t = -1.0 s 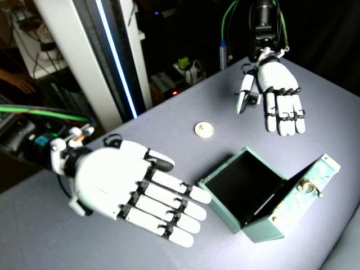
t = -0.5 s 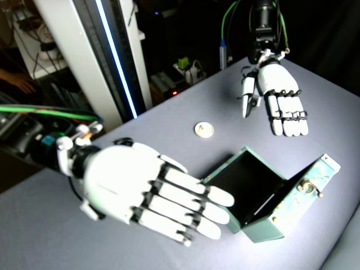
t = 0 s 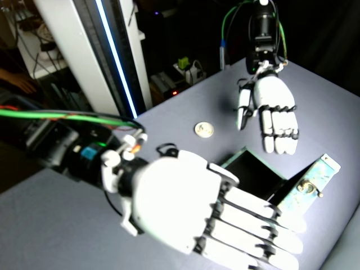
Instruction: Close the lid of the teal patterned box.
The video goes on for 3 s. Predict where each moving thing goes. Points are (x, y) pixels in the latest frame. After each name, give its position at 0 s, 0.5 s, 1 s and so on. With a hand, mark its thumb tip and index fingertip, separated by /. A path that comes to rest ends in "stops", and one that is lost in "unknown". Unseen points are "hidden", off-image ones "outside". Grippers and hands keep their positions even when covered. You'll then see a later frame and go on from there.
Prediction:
teal patterned box lid: (292, 200) (292, 200) (289, 195) (264, 178) (261, 179) (253, 177) (251, 178)
left robot hand: (237, 183)/(305, 228) (256, 187)/(320, 238) (261, 178)/(306, 233) (230, 164)/(256, 197) (201, 142)/(227, 167) (167, 126)/(197, 160) (158, 120)/(188, 151)
right robot hand: (240, 129)/(269, 152) (235, 135)/(260, 161) (236, 136)/(262, 162) (233, 131)/(258, 148) (231, 120)/(255, 144) (232, 118)/(249, 136) (242, 118)/(250, 121)

